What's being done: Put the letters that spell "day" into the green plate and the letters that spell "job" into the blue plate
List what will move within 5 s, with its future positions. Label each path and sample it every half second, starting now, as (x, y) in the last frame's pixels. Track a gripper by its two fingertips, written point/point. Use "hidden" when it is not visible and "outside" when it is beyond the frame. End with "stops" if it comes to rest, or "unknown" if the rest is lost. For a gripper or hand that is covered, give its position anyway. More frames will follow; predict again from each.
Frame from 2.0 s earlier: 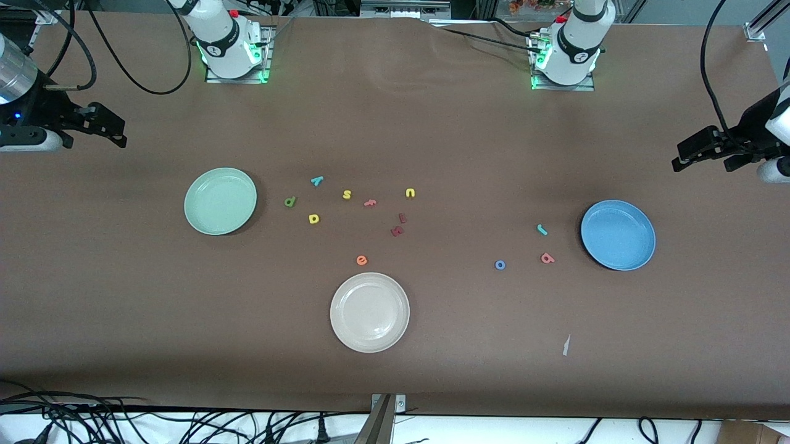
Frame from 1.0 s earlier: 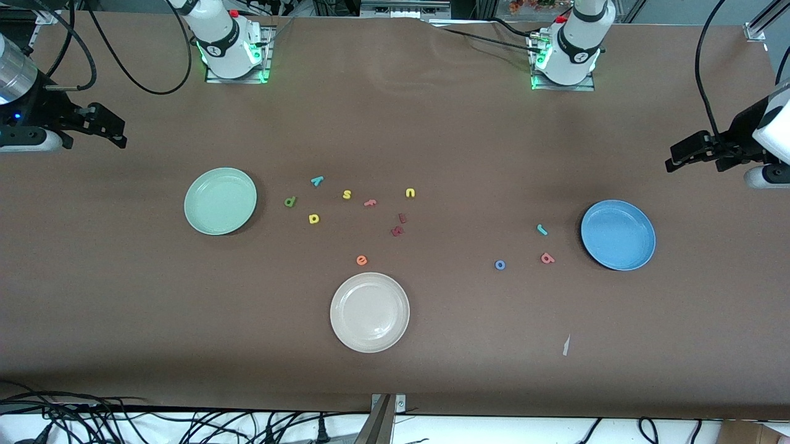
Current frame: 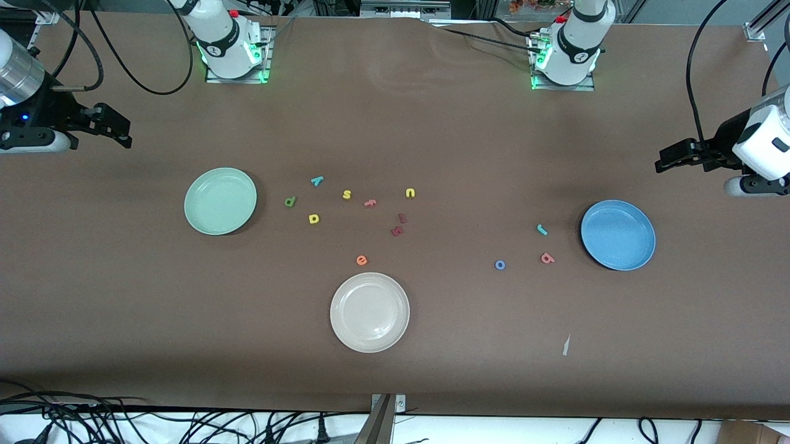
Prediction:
green letter d: (290, 201) (290, 201) (290, 201) (290, 201) (290, 201) (290, 201) hidden hidden (228, 215) stops
robot's left gripper: (654, 169)/(697, 168) (653, 170)/(696, 169) (653, 171)/(695, 170) (652, 172)/(694, 171) (653, 172)/(695, 171) (654, 174)/(696, 172) (651, 174)/(693, 173) (613, 202)/(651, 203) (564, 221)/(599, 224) (537, 232)/(569, 235) (528, 232)/(558, 235)
robot's right gripper: (80, 146)/(129, 144) (106, 152)/(154, 149) (190, 182)/(232, 180) (252, 195)/(285, 202) (276, 192)/(301, 202) (282, 200)/(302, 208) (288, 204)/(296, 208) (245, 203)/(255, 205) (218, 200)/(241, 205) (262, 200)/(293, 209) (290, 215)/(316, 222)

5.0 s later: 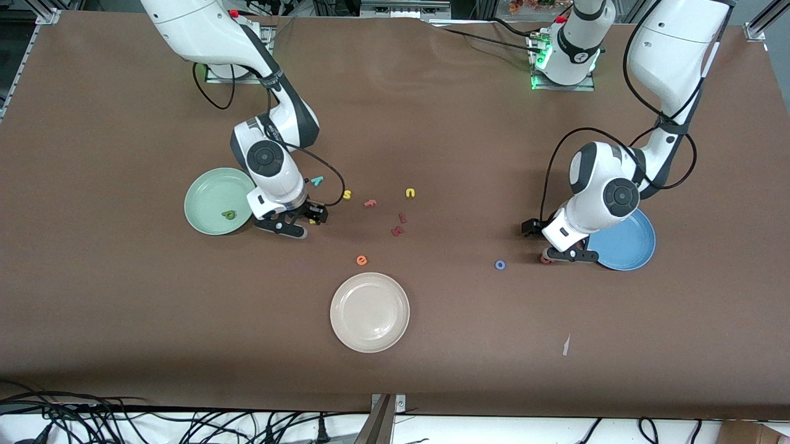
yellow letter a: (314, 218) (314, 218) (303, 221) hidden hidden (221, 205) stops
teal letter j: hidden (542, 229) (542, 229) (542, 229) (553, 233) (604, 230) (614, 233) hidden hidden hidden hidden
robot's left gripper: (528, 231)/(558, 234) (527, 222)/(555, 224) (532, 223)/(549, 224) (538, 224)/(543, 225) (546, 226)/(550, 226) (599, 223)/(604, 223) (609, 218)/(625, 221) (573, 231)/(600, 238) (542, 256)/(568, 263) (536, 250)/(561, 257) (535, 248)/(558, 254)
robot's right gripper: (291, 215)/(317, 222) (304, 217)/(320, 221) (297, 220)/(308, 221) (229, 209)/(241, 209) (200, 194)/(212, 194) (196, 192)/(229, 192) (251, 182)/(283, 190) (293, 172)/(318, 187) (300, 174)/(320, 187) (310, 180)/(317, 184) (294, 178)/(301, 182)

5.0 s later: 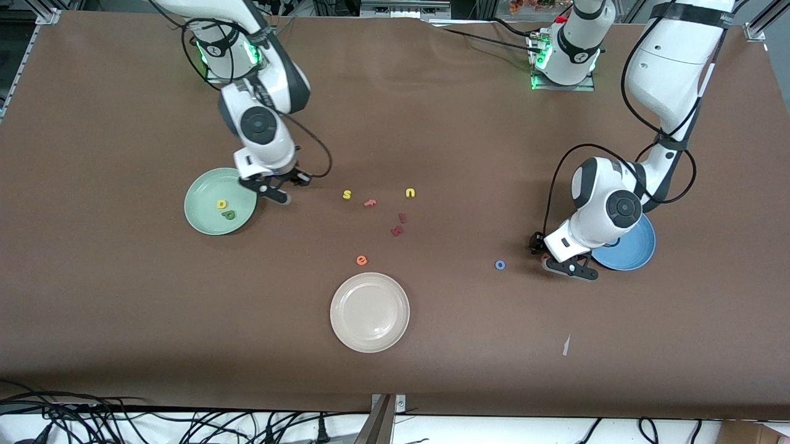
robot's left gripper: (535, 248)/(558, 254) (541, 251)/(555, 254) (550, 253)/(550, 254) (544, 262)/(564, 267) (526, 255)/(556, 262) (528, 255)/(553, 262) (532, 257)/(550, 261) (538, 259)/(550, 262) (531, 259)/(552, 264) (536, 262)/(549, 265) (539, 264)/(547, 266)
robot's right gripper: (289, 179)/(297, 183) (224, 193)/(233, 194) (210, 194)/(238, 198) (192, 190)/(230, 194) (166, 186)/(210, 184) (130, 164)/(178, 161) (107, 168)/(156, 166) (85, 148)/(135, 148) (78, 149)/(126, 150) stops

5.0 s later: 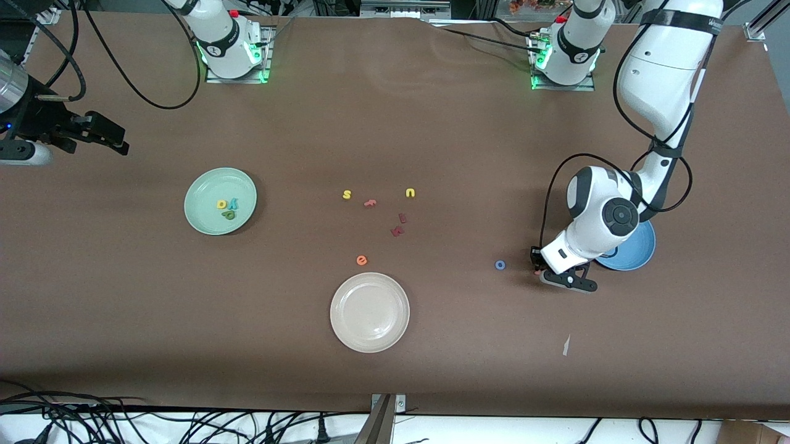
red letter b: (539, 269) (569, 248) (599, 227) hidden (604, 222) stops
robot's left gripper: (538, 264)/(547, 266) (572, 260)/(582, 263) (611, 216)/(623, 220) (577, 218)/(605, 228) (508, 246)/(535, 254) (486, 255)/(513, 263) (488, 255)/(514, 263) (486, 257)/(508, 264) (492, 262)/(502, 265) (527, 268)/(537, 271) (601, 227)/(610, 230)

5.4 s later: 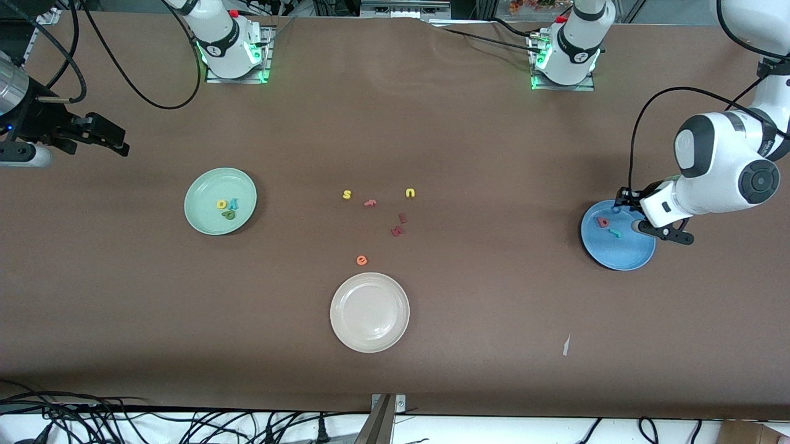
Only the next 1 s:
robot's left gripper: (616, 201)/(630, 205) (626, 194)/(660, 203) (657, 155)/(698, 166)

